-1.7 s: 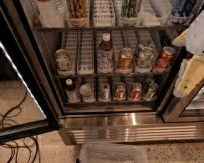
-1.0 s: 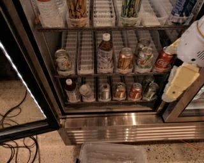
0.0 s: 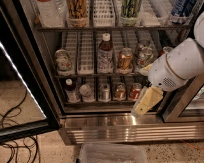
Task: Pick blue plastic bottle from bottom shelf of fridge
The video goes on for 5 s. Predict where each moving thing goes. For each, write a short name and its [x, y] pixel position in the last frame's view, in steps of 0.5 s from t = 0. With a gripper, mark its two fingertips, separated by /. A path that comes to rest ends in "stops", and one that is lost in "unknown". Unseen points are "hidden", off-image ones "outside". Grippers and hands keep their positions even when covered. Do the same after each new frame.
robot gripper: [139, 71]/[133, 115] [120, 83]/[107, 124] [99, 96]/[80, 134] [89, 99]/[68, 136] [86, 106]/[62, 142] [88, 115]/[60, 148] [89, 124]/[57, 155] [91, 124]/[59, 152] [99, 122]/[64, 142] [101, 114]/[66, 131] [99, 108]/[64, 124]

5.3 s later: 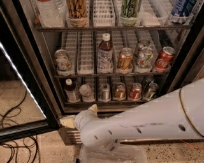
robot gripper: [95, 104]/[60, 121] [93, 103]/[58, 116] [90, 101]/[57, 113] [86, 100]/[56, 109] [83, 101]/[57, 108] [81, 102]/[57, 109] [81, 103]/[58, 109] [78, 100]/[59, 105] [78, 98]/[59, 103] [78, 97]/[58, 102] [78, 96]/[58, 101]

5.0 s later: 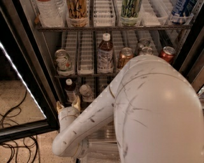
robot gripper: [78, 96]/[58, 101] [77, 95]/[58, 100] [76, 94]/[58, 99] [77, 92]/[58, 97] [77, 89]/[59, 95] [77, 88]/[59, 92] [77, 86]/[60, 90] [77, 86]/[61, 90] [77, 87]/[62, 90] stops

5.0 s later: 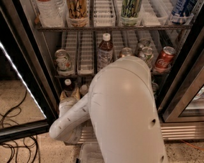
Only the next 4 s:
tea bottle with blue label: [71, 91] [70, 92] [69, 95] [69, 96] [71, 92] [73, 88] [77, 87] [80, 88] [80, 90]
tea bottle with blue label: [74, 80] [74, 80] [73, 81] [73, 82] hidden hidden [71, 91] stops
robot gripper: [77, 87]/[63, 90] [77, 89]/[63, 92] [76, 91]/[62, 93] [76, 91]/[61, 94] [78, 88]/[63, 90] [80, 86]/[65, 87] [84, 85]/[68, 86] [88, 86]/[70, 87] [89, 88]/[71, 89]

